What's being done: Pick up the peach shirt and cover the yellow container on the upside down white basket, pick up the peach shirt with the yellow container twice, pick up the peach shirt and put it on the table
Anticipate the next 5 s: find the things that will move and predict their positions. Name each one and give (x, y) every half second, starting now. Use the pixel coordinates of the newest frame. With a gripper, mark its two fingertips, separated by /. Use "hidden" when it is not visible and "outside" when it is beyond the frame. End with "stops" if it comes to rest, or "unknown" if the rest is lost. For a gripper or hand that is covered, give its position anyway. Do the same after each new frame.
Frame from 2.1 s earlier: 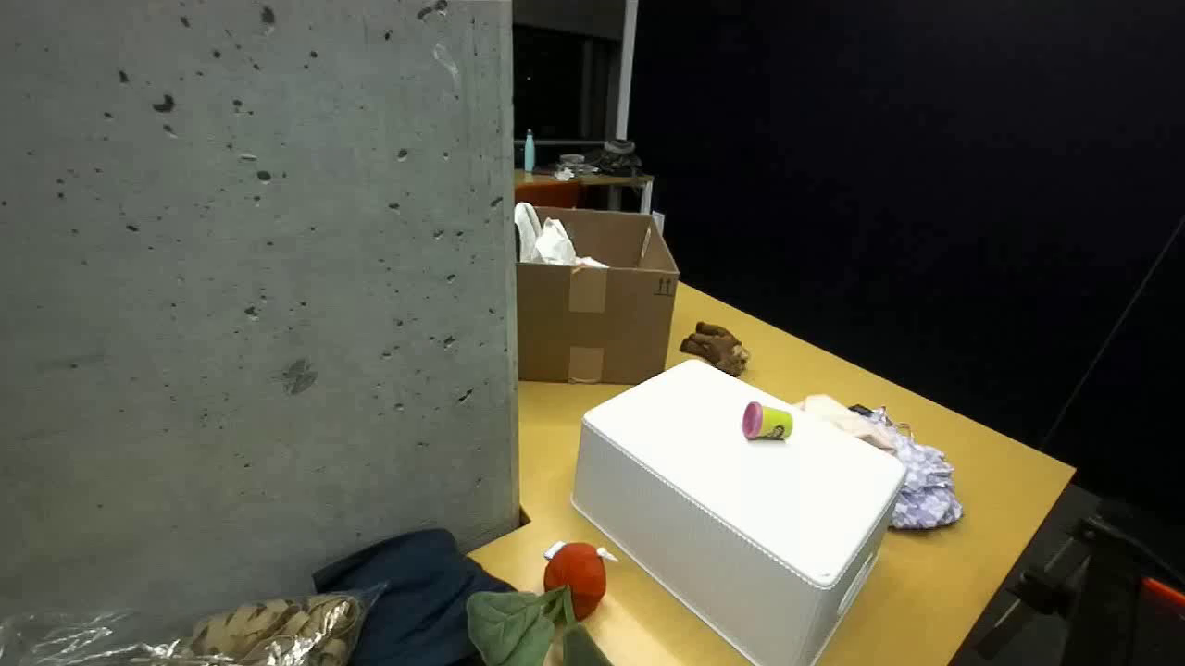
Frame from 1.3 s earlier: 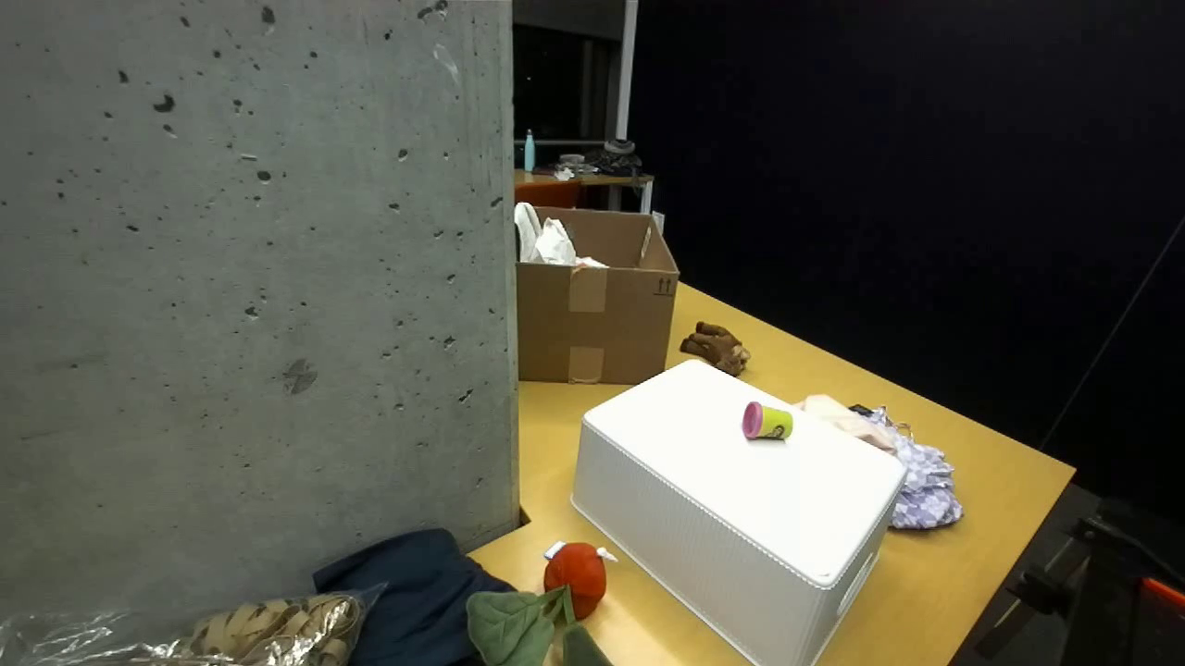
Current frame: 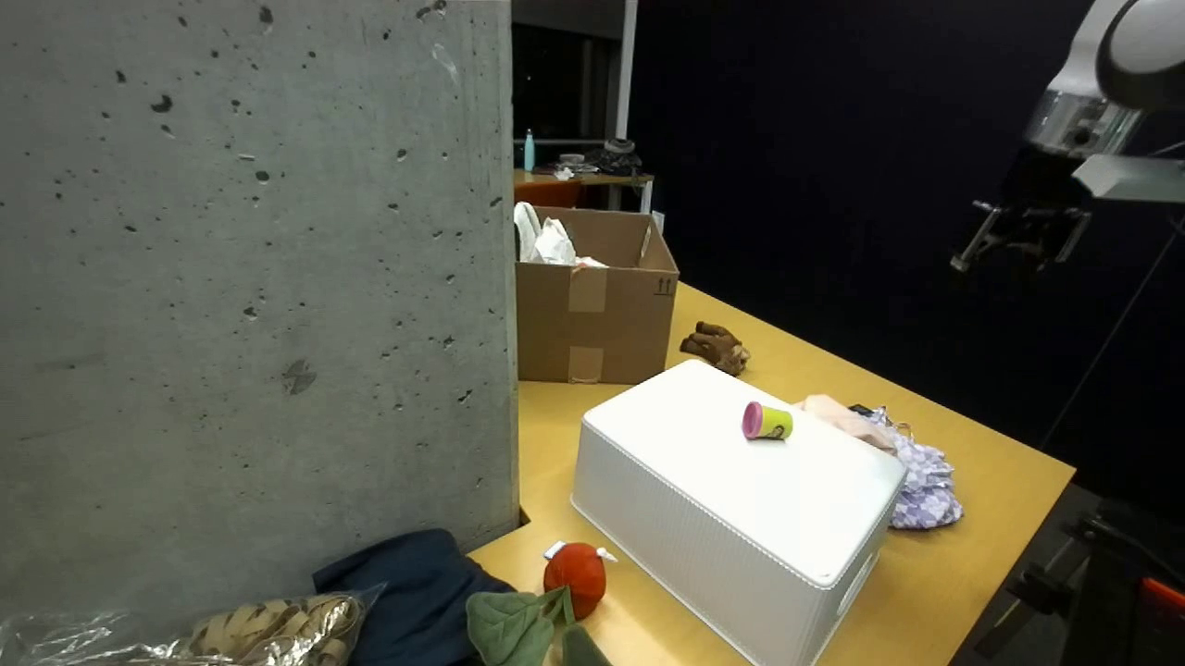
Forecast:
peach shirt: (839, 426) (839, 426) (839, 426) (839, 427) (835, 423) (820, 406) (806, 389) (793, 388) (785, 419) stops
gripper: (1015, 284)/(959, 285) (940, 353)/(887, 356) (895, 400)/(846, 404) (869, 426)/(830, 431) (849, 431)/(837, 432) (842, 378)/(840, 378) (830, 313)/(827, 314) (801, 318)/(785, 325) (854, 289)/(809, 307) (903, 320)/(877, 349) (859, 358)/(862, 396)

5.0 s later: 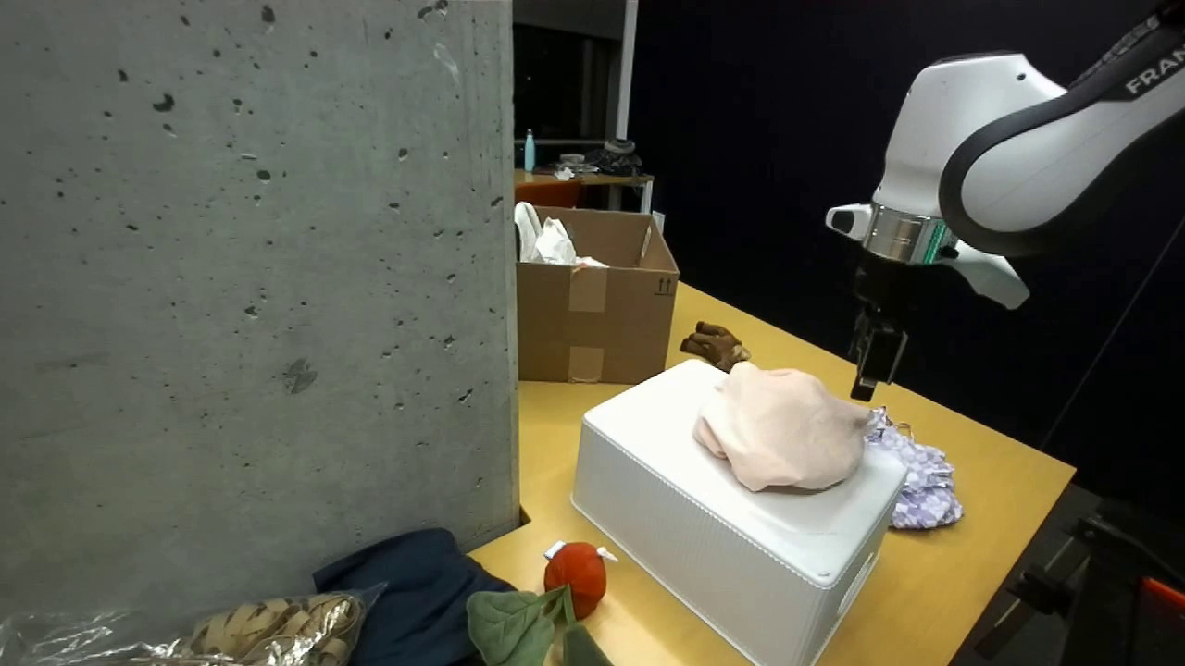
peach shirt: (783, 427) (783, 427) (781, 428) (778, 431) (772, 427) (770, 386) (767, 344) (791, 213) (869, 85) (893, 136) (799, 327)
gripper: (859, 358)/(862, 396) (816, 373)/(832, 414) (798, 389)/(818, 429) (780, 420)/(801, 460) (775, 426)/(787, 449) (775, 425)/(785, 445) (778, 351)/(786, 370) (809, 191)/(810, 210) (909, 35)/(911, 53) (913, 113)/(920, 130) (814, 310)/(822, 332)

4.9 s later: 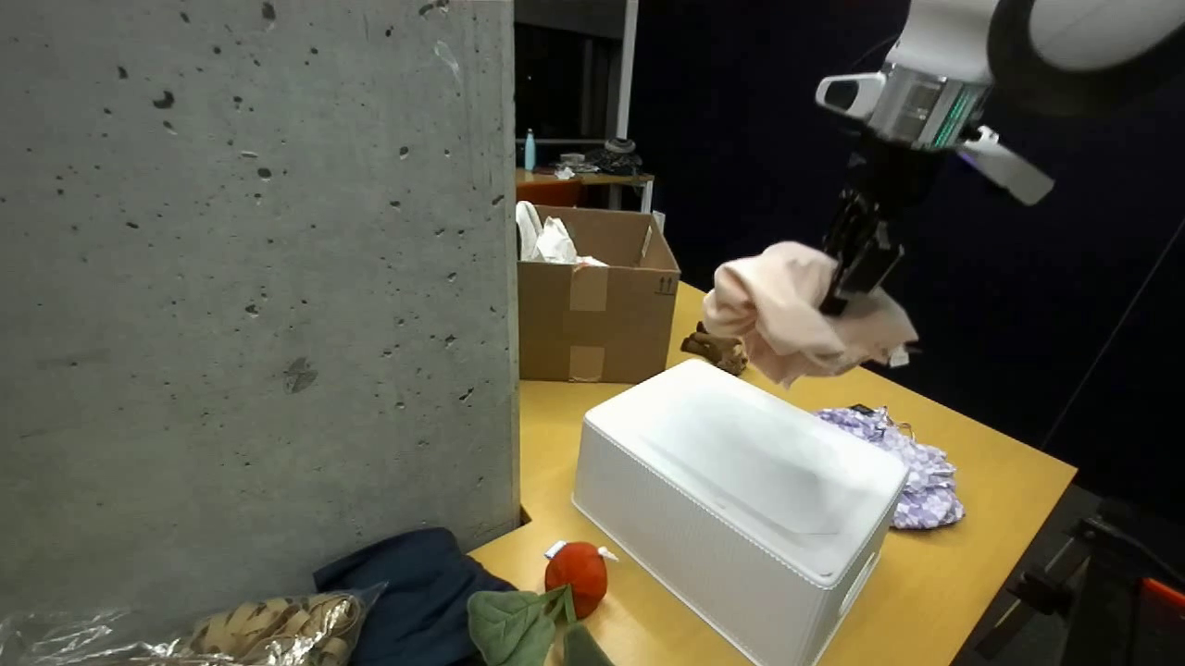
peach shirt: (804, 314) (771, 404) (752, 446) (752, 446) (752, 446) (748, 439) (801, 392) (858, 342) (889, 341) (896, 383) (903, 425)
gripper: (822, 289)/(829, 311) (788, 378)/(795, 401) (771, 381)/(779, 411) (787, 381)/(796, 421) (799, 415)/(804, 441) (798, 412)/(798, 415) (811, 277)/(811, 279) (906, 191)/(905, 193) (978, 209)/(976, 210) (956, 312)/(954, 313) (967, 316)/(961, 318)

